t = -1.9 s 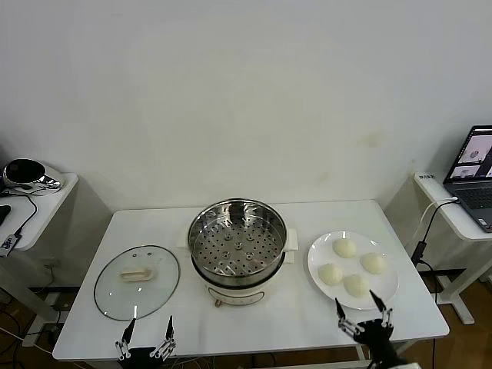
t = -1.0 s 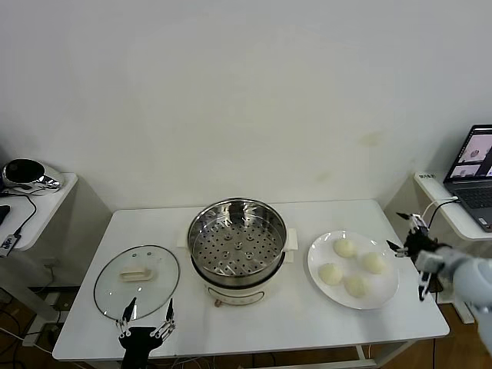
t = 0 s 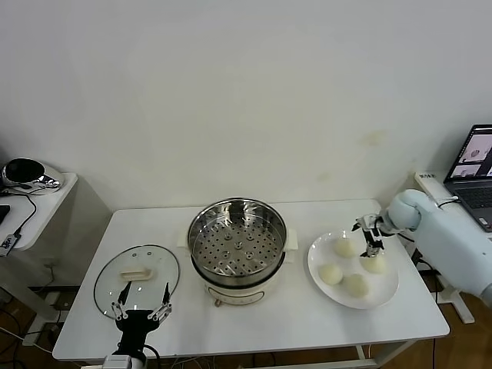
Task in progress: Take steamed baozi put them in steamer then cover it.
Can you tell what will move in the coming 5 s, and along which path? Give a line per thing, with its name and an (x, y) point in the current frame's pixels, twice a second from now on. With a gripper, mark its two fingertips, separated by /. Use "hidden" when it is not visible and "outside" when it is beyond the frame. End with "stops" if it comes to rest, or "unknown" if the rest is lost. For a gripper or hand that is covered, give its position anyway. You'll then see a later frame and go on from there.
white baozi: (344, 248) (344, 248) (344, 248) (343, 237) (341, 227) (331, 200) (276, 202) (239, 210) (233, 220) stops
robot's left gripper: (132, 279)/(169, 281) (130, 277)/(167, 279) (129, 276)/(166, 277) (128, 274)/(165, 275) (129, 273)/(167, 275) (135, 278)/(171, 279) (129, 278)/(166, 278) (123, 274)/(160, 273) (117, 272)/(155, 270) (119, 268)/(157, 267) (121, 260)/(160, 260)
robot's right gripper: (351, 231)/(358, 255) (346, 233)/(352, 256) (344, 238)/(349, 259) (344, 240)/(348, 256) (343, 230)/(347, 244) (321, 184)/(326, 199) (258, 183)/(268, 198) (226, 210)/(240, 218) (226, 218)/(242, 223) (224, 204)/(249, 214) (275, 194)/(293, 220)

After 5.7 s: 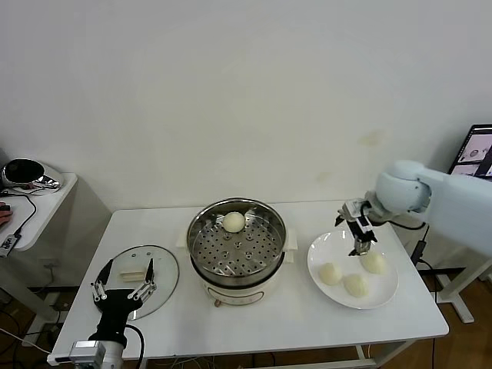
white baozi: (331, 274) (331, 274) (331, 274) (331, 272) (326, 263) (285, 247) (245, 230) (217, 226) (209, 240) (206, 246) (206, 246)
robot's left gripper: (114, 257)/(153, 257) (110, 260)/(149, 259) (109, 259)/(148, 258) (109, 259)/(148, 258) (109, 255)/(149, 254) (111, 252)/(150, 252) (104, 250)/(144, 249) (101, 251)/(141, 249) (102, 251)/(143, 249) (107, 248)/(148, 247) (112, 252)/(152, 251)
robot's right gripper: (338, 230)/(349, 258) (339, 248)/(349, 275) (328, 259)/(336, 284) (327, 264)/(333, 284) (333, 251)/(338, 268) (307, 200)/(311, 220) (243, 199)/(247, 220) (207, 223)/(209, 243) (205, 229)/(208, 255) (248, 206)/(255, 235) (328, 220)/(339, 249)

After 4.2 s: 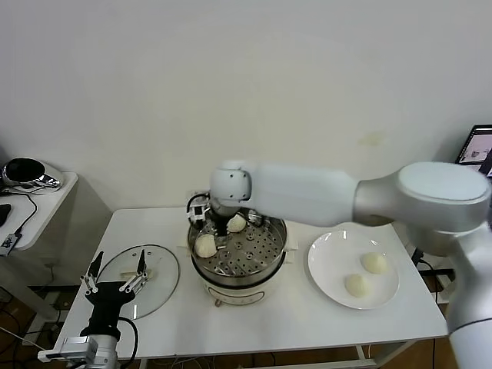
white baozi: (356, 285) (356, 285) (356, 285) (356, 285) (356, 285) (357, 284) (354, 252) (320, 218) (267, 222) (244, 240) (240, 250)
robot's left gripper: (103, 250)/(144, 248) (109, 249)/(150, 249) (113, 254)/(153, 254) (112, 257)/(152, 257) (111, 259)/(151, 259) (112, 260)/(151, 259) (112, 258)/(152, 257) (111, 254)/(152, 254) (104, 252)/(145, 251) (98, 253)/(140, 251) (99, 253)/(140, 251)
robot's right gripper: (214, 220)/(218, 248) (282, 206)/(290, 236) (346, 234)/(357, 264) (359, 263)/(371, 292) (358, 271)/(368, 299) (353, 274)/(360, 294) (354, 254)/(359, 271) (323, 197)/(327, 214) (254, 216)/(266, 231) (227, 244)/(244, 252) (226, 258)/(244, 263)

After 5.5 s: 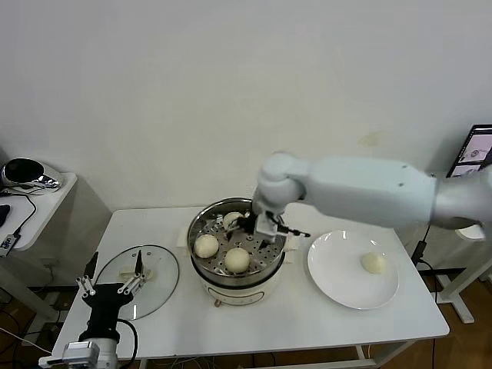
white baozi: (374, 263) (374, 263) (374, 263) (374, 263) (374, 262) (374, 255) (353, 230) (302, 199) (273, 215) (257, 228) (258, 232)
robot's left gripper: (99, 250)/(140, 249) (109, 247)/(150, 247) (112, 249)/(153, 249) (109, 252)/(150, 253) (106, 253)/(148, 254) stops
robot's right gripper: (229, 241)/(259, 251) (294, 208)/(312, 235) (358, 229)/(365, 258) (381, 242)/(386, 269) (371, 248)/(376, 273) (370, 253)/(373, 269) (360, 220)/(363, 238) (292, 187)/(293, 208) (254, 207)/(254, 229) (256, 219)/(255, 239) (257, 219)/(255, 245)

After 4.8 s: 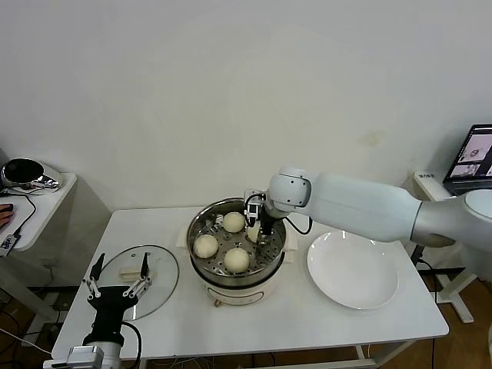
glass lid with cream handle: (137, 282) (137, 282) (137, 282) (137, 282) (137, 282) (137, 282) (136, 281) (129, 276) (118, 269) (106, 262) (136, 238)
robot's left gripper: (105, 251)/(147, 251) (106, 250)/(147, 250) (104, 260)/(144, 258) (106, 271)/(144, 276) (121, 265)/(137, 284) (126, 254)/(129, 273) (132, 244)/(134, 263) (134, 250)/(135, 261) (134, 253)/(134, 255) (109, 236)/(110, 237) (117, 205)/(119, 207)
robot's right gripper: (257, 221)/(256, 242) (259, 209)/(256, 236) (273, 184)/(262, 213) (314, 170)/(287, 190) (426, 215)/(389, 218) (466, 244)/(426, 240) (478, 257)/(436, 251) (475, 259)/(433, 253) (470, 260)/(429, 255) (457, 259)/(416, 255) (434, 260)/(394, 259)

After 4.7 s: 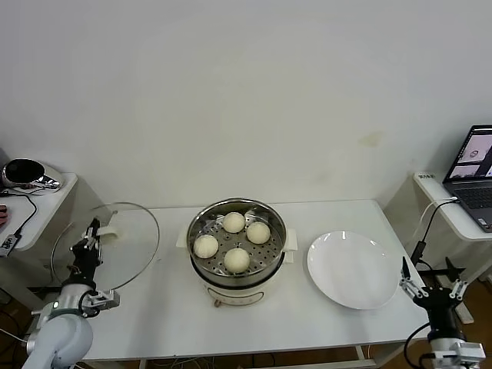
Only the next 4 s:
glass lid with cream handle: (105, 248) (156, 231) (203, 231) (231, 236) (237, 238) stops
robot's left gripper: (102, 221)/(103, 223) (143, 201)/(144, 203) (197, 198)/(197, 200) (228, 201)/(228, 203) (239, 204)/(239, 206) (239, 206)/(239, 208) (234, 202)/(236, 213) (221, 211)/(237, 235) (160, 253)/(196, 265)
robot's right gripper: (448, 259)/(408, 257) (423, 261)/(385, 261) (405, 261)/(369, 263) (402, 263)/(366, 264) (400, 264)/(364, 266) (399, 264)/(364, 266) (398, 265)/(363, 267) (396, 265)/(360, 268) (384, 271)/(349, 275)

